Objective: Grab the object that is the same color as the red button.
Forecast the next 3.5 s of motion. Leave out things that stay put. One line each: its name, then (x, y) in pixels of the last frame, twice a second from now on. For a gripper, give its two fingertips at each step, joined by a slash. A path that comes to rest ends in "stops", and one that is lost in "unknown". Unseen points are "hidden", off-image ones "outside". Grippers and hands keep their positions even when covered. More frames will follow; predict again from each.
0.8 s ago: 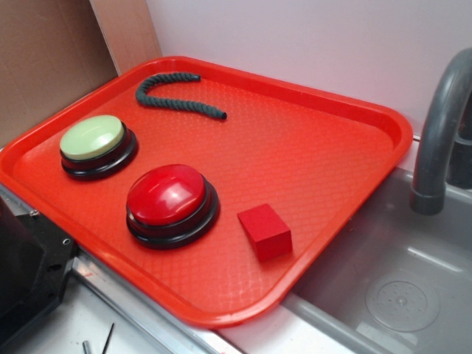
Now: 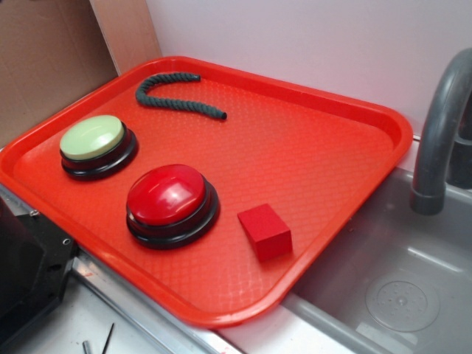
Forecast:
red wooden block: (265, 232) (265, 232) (265, 232) (265, 232) (263, 216) (258, 176) (253, 135) (249, 103)
robot's right gripper: (11, 5)/(66, 0) (97, 68)/(171, 57) (184, 152)/(262, 127) (221, 205)/(296, 184) (239, 244)/(308, 226) (248, 252)/(299, 233) (241, 219)/(290, 203) (234, 79)/(287, 70)

